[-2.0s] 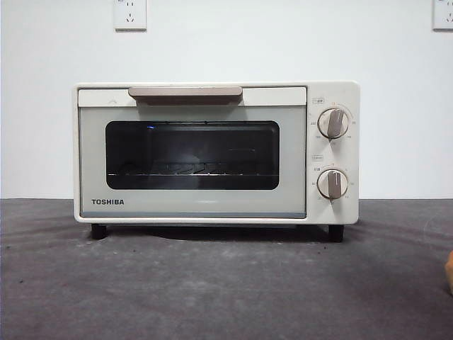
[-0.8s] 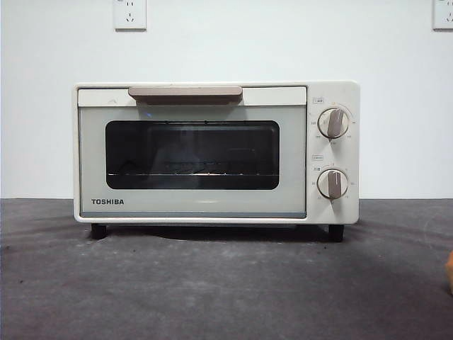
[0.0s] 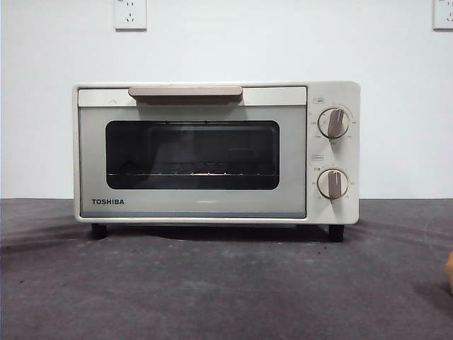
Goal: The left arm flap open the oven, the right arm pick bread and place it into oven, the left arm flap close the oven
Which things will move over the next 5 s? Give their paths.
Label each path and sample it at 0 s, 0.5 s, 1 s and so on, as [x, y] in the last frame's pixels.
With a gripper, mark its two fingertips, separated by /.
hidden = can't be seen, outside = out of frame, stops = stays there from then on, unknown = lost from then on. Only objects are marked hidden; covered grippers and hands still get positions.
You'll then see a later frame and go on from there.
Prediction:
golden bread roll: [450, 273] [450, 273] [450, 273] [450, 273] [450, 273] [450, 273] [450, 273] [450, 273] [449, 237] [447, 88] [449, 89]
left gripper: outside outside outside outside outside outside outside outside outside [162, 58]/[167, 53] [179, 89]/[185, 86]
right gripper: outside outside outside outside outside outside [440, 169]/[452, 170] [452, 271]/[452, 271] [452, 248]/[452, 251] outside outside

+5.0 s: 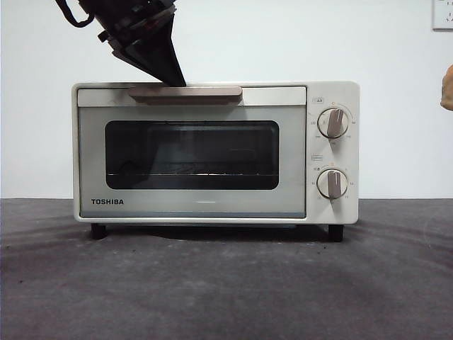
golden bread roll: [449, 89] [449, 89] [450, 91] [450, 90] [449, 89] [425, 67] [278, 99] [203, 126] [205, 130] [212, 153] [212, 146]
cream oven door with glass window: [193, 152] [190, 153] [186, 157] [182, 173] [179, 217] [178, 237] stops
left gripper: [179, 89]/[185, 86] [174, 96]/[181, 93] [161, 115]/[169, 112] [144, 154]/[152, 150] [131, 193]/[139, 189] [109, 151]/[118, 146] [52, 49]/[64, 43] outside outside outside outside
right gripper: outside outside outside outside outside [400, 62]/[435, 74] [270, 80]/[291, 98] [201, 111]/[215, 129] [202, 118]/[217, 133] [208, 145]/[223, 158] [201, 134]/[237, 170]

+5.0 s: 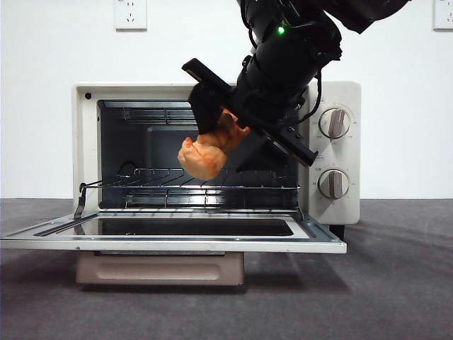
golden bread roll: [212, 145] [221, 156] [225, 159] [223, 159] [223, 159] [223, 159] [223, 159] [223, 159] [224, 156] [225, 150] [227, 149]
cream oven door with glass window: [178, 239] [178, 239] [178, 239] [178, 239] [178, 239] [178, 239] [178, 239] [178, 239] [178, 225] [183, 185] [190, 151]
left gripper: outside outside outside outside outside outside outside [0, 268]/[1, 265] [5, 259]/[10, 253] [39, 194]/[45, 188] [76, 119]/[80, 115]
right gripper: [202, 134]/[236, 170] [188, 132]/[241, 176] [184, 102]/[244, 150] [209, 25]/[295, 84] outside outside outside outside outside outside outside

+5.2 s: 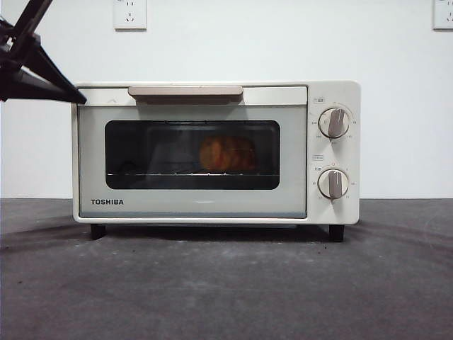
left gripper: [82, 103]/[86, 99] [86, 60]/[90, 56] [84, 18]/[87, 13] outside outside outside outside outside outside outside outside

